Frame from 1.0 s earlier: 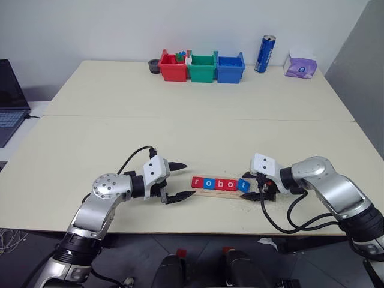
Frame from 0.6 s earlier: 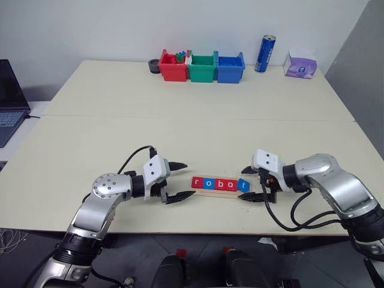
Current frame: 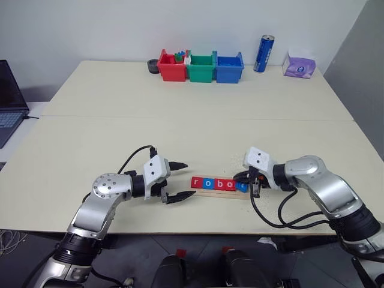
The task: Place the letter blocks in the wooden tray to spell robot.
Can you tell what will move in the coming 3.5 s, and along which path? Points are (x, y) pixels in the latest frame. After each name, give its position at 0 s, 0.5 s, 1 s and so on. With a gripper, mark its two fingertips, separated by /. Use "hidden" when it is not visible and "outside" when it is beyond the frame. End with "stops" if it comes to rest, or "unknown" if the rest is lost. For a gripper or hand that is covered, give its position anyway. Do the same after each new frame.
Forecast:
left gripper: (196, 191)/(188, 166) (196, 191)/(188, 166) (194, 193)/(186, 167) (194, 191)/(186, 166) (194, 191)/(186, 166) (192, 191)/(183, 166) (180, 192)/(171, 169) (181, 191)/(173, 166)
right gripper: (233, 179)/(233, 176) (231, 182)/(232, 179) (248, 194)/(248, 192) (247, 193)/(248, 191) (241, 191)/(242, 190) (243, 193)/(244, 189) (255, 199)/(257, 187) (255, 203)/(258, 176)

